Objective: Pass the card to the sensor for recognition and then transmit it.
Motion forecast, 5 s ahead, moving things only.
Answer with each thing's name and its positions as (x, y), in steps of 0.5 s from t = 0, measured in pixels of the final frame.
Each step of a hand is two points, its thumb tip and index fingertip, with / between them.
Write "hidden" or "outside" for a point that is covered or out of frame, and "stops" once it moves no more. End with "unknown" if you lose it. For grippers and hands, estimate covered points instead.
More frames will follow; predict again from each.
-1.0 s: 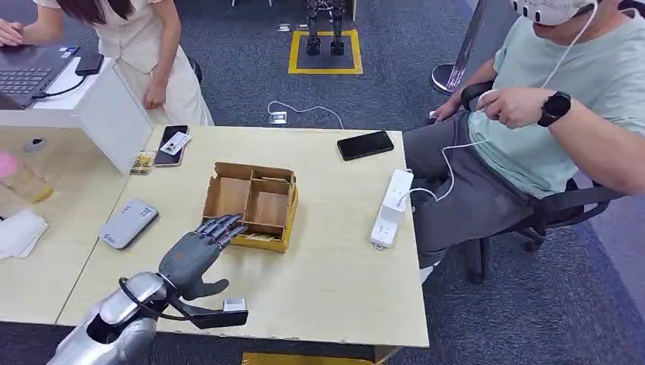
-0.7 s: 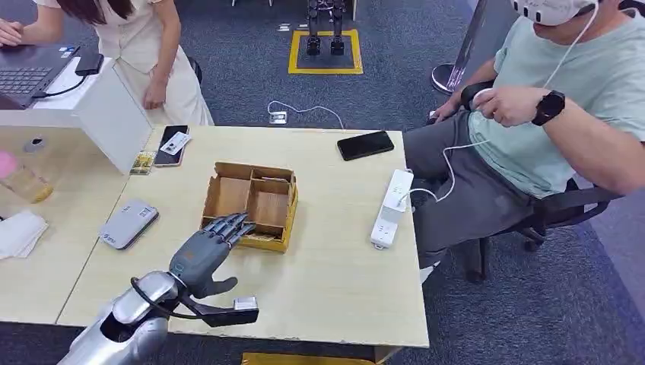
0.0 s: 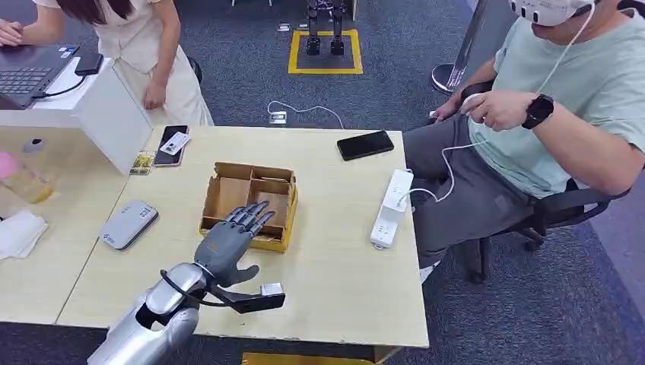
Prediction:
small card: (258, 238) (258, 238) (258, 238) (258, 238) (258, 238) (258, 238) (258, 238) (257, 239) (232, 188) (198, 119) hidden
robot hand: (257, 268)/(273, 213) (260, 264)/(276, 209) (262, 260)/(278, 207) (260, 257)/(277, 205) (256, 253)/(273, 201) (257, 254)/(275, 202) (255, 250)/(270, 213) (252, 245)/(264, 226) (226, 192)/(233, 179) (191, 120)/(191, 107) (177, 104)/(175, 90)
woman's right hand (as seen in image): (144, 102)/(148, 108) (144, 102)/(148, 108) (144, 102)/(148, 108) (144, 102)/(148, 108) (144, 102)/(148, 108) (144, 102)/(148, 108) (144, 102)/(148, 108) (145, 102)/(148, 108) (156, 86)/(159, 96) (171, 67)/(173, 81) (171, 78)/(174, 88)
operator's right hand (as seen in image): (471, 99)/(462, 111) (467, 102)/(459, 115) (464, 106)/(456, 119) (463, 110)/(455, 124) (464, 111)/(456, 125) (466, 109)/(459, 124) (471, 103)/(464, 117) (477, 95)/(469, 108) (463, 81)/(454, 93) (436, 68)/(426, 81) (401, 75)/(393, 88)

